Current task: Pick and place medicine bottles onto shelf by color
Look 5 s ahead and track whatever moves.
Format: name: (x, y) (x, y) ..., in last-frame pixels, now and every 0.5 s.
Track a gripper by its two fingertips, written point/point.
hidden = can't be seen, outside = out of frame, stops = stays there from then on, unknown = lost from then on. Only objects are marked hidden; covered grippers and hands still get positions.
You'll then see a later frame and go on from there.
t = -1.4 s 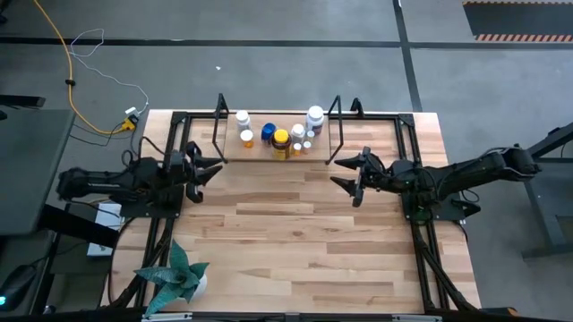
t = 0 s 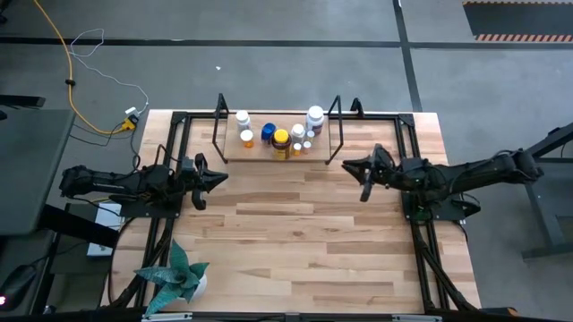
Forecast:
robot's right gripper: (341, 165)/(342, 162) (358, 174)/(358, 174) (365, 177)/(365, 177) (358, 187)/(358, 187) stops

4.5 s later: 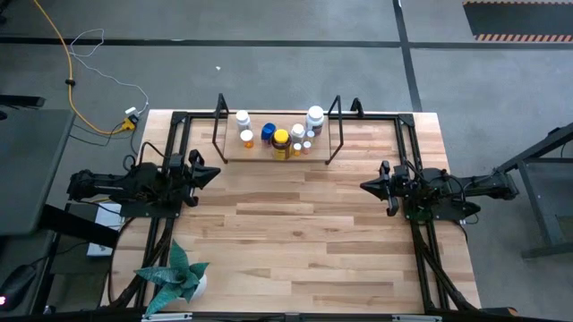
robot's left gripper: (220, 171)/(220, 171) (225, 184)/(225, 184) (224, 196)/(224, 196) stops

